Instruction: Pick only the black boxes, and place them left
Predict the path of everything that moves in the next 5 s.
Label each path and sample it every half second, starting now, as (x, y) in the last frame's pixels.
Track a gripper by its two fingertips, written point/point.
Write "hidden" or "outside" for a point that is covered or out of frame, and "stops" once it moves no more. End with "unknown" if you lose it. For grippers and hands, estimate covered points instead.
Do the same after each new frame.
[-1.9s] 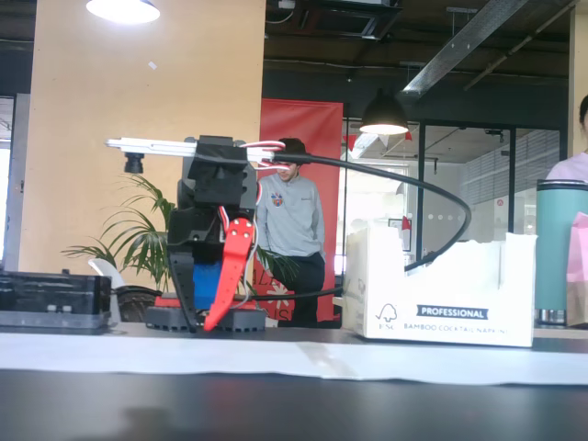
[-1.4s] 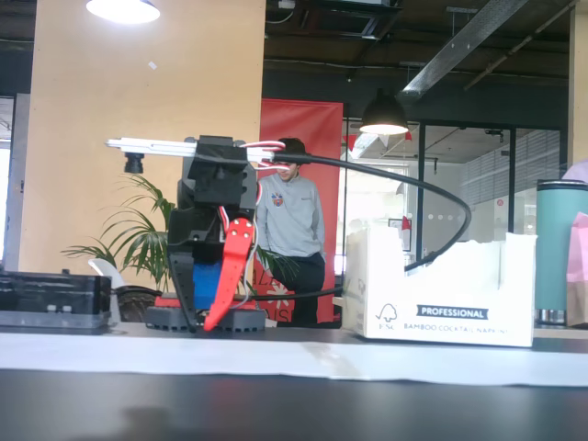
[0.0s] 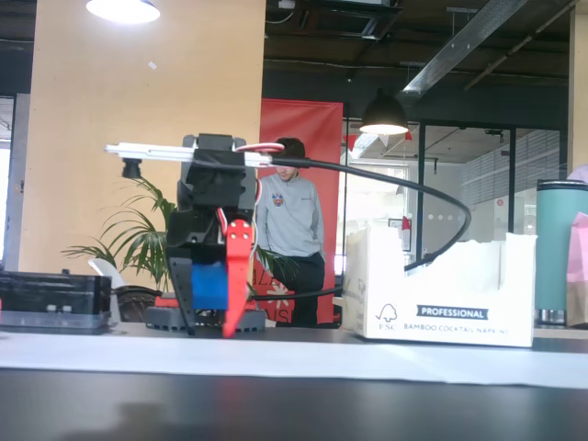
black and white box: hidden hidden hidden hidden hidden (7, 298) (29, 298) (51, 299) (91, 299) (124, 300) (156, 301)
orange cube: hidden (15, 320) (50, 322) (77, 322) (112, 323) (147, 324) (173, 325) (199, 326) (223, 327) (249, 328) (275, 328)
gripper: (197, 340)/(225, 341) (198, 313)/(281, 316) (182, 238)/(301, 243) (167, 155)/(295, 159) (147, 135)/(269, 117) (142, 151)/(203, 106) (94, 211)/(95, 183) (58, 265)/(10, 243) (59, 357)/(26, 365) (102, 372)/(104, 380) (113, 272)/(165, 273)

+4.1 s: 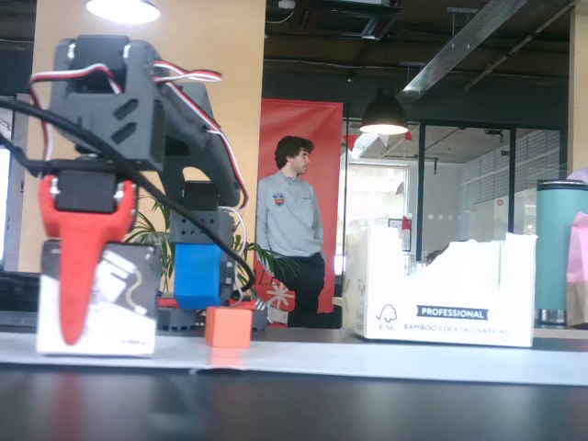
black and white box: (99, 299) (131, 300) (162, 301) (180, 300) (190, 297) (200, 295) (270, 187) (373, 76) (421, 118) (417, 189) (446, 248)
black and white box: hidden hidden hidden hidden hidden hidden hidden (7, 294) (24, 294) (49, 295) (77, 296)
orange cube: (228, 327) (254, 328) (281, 329) (295, 329) (302, 329) (310, 330) (331, 331) (361, 332) (387, 333) (417, 334) (441, 335)
purple cube: hidden hidden (6, 319) (10, 319) (16, 319) (22, 320) (45, 321) (77, 322) (105, 323) (137, 324) (164, 325)
gripper: (73, 369)/(55, 377) (105, 367)/(116, 378) (117, 221)/(175, 218) (147, 148)/(250, 132) (131, 250)/(238, 263) (189, 370)/(239, 386) (246, 271)/(290, 268) (381, 123)/(427, 108) (427, 169)/(462, 156) (400, 236)/(432, 231) (431, 270)/(467, 270)

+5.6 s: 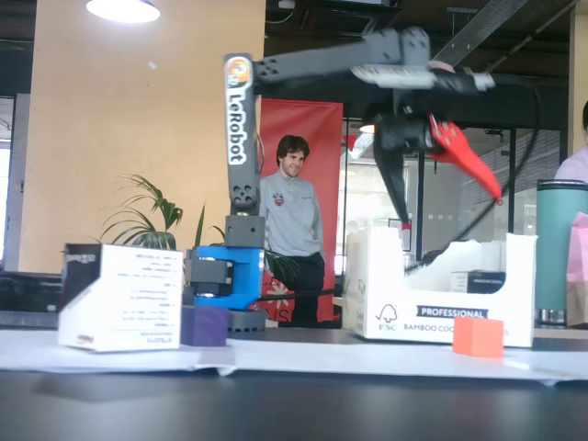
black and white box: (120, 298) (158, 299) (187, 300) (221, 302) (251, 303) (266, 295) (293, 269) (356, 242) (418, 215) (418, 227) hidden
black and white box: hidden hidden hidden hidden (6, 297) (23, 296) (50, 296) (80, 297) (110, 298) (146, 299) (185, 301)
orange cube: (478, 337) (510, 338) (533, 339) (560, 340) (581, 341) (586, 341) hidden hidden hidden hidden hidden
purple cube: (204, 326) (237, 328) (260, 328) (292, 329) (318, 330) (339, 331) (365, 332) (391, 333) (418, 333) (450, 335) (482, 336)
yellow cube: hidden (12, 332) (33, 332) (71, 333) (105, 335) (133, 336) (166, 337) (200, 337) (234, 338) (274, 339) (314, 341)
gripper: (412, 222)/(505, 220) (354, 165)/(484, 144) (241, 169)/(363, 145) (194, 233)/(306, 223) (205, 299)/(340, 308) (242, 359)/(304, 367) (273, 261)/(321, 260) (439, 155)/(486, 138) (453, 207)/(490, 199) (391, 264)/(426, 270) (389, 246)/(485, 260)

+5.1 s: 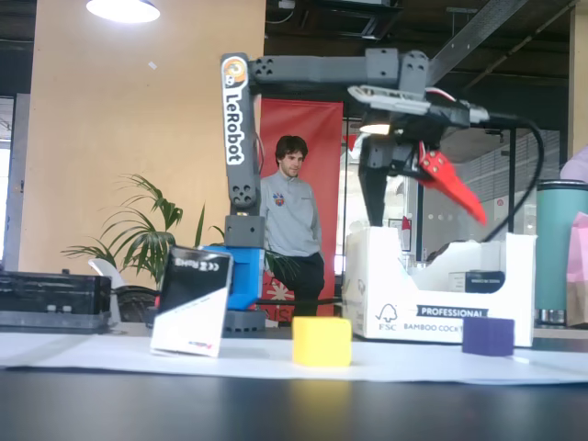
black and white box: (192, 301) (242, 303) (279, 304) (313, 306) (348, 308) (378, 284) (404, 222) (434, 165) (469, 144) (451, 198) (422, 248)
purple cube: (488, 336) (529, 338) (559, 339) (581, 340) (586, 340) hidden hidden hidden hidden hidden hidden
yellow cube: (322, 342) (371, 344) (409, 345) (448, 347) (486, 348) (521, 350) (555, 351) (583, 352) (586, 352) hidden hidden
gripper: (388, 236)/(487, 247) (346, 190)/(462, 189) (296, 190)/(437, 187) (296, 224)/(453, 222) (272, 251)/(439, 250) (336, 341)/(488, 338) (365, 349)/(402, 349) (434, 202)/(468, 195) (469, 179)/(493, 171) (450, 227)/(474, 226) (392, 278)/(415, 283)

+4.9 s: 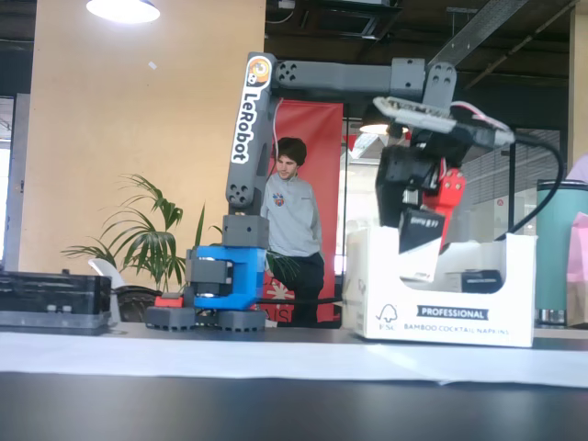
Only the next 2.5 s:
black and white box: (474, 295) (463, 293) (457, 295) stops
black and white box: (421, 245) (428, 260) (427, 268) stops
gripper: (396, 270)/(419, 275) (394, 270)/(490, 287) (400, 184)/(485, 165) (332, 132)/(407, 119) (239, 71)/(239, 71) (168, 162)/(168, 162)

